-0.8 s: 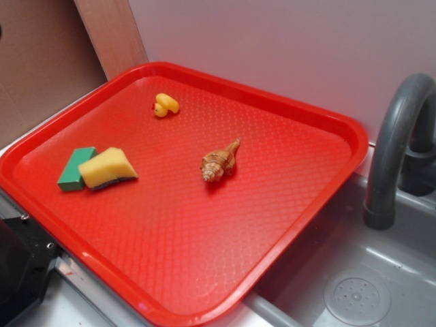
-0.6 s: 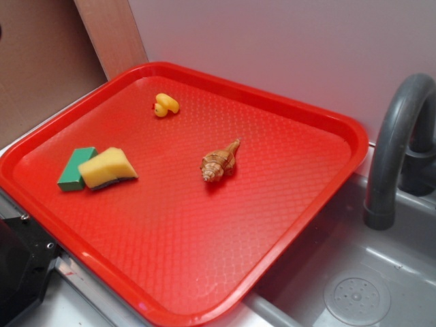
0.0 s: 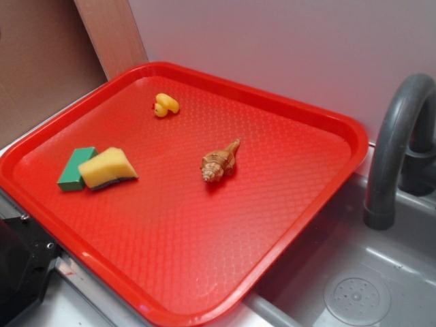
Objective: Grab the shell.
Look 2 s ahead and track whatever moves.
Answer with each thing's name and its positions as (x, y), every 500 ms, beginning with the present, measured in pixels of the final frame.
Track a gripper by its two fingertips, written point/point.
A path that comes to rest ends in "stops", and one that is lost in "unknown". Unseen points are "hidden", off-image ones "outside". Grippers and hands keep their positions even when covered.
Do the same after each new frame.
robot's right gripper: outside (47, 37)/(82, 34) (132, 76)/(179, 75) (190, 136)/(238, 143) (203, 165)/(242, 176)

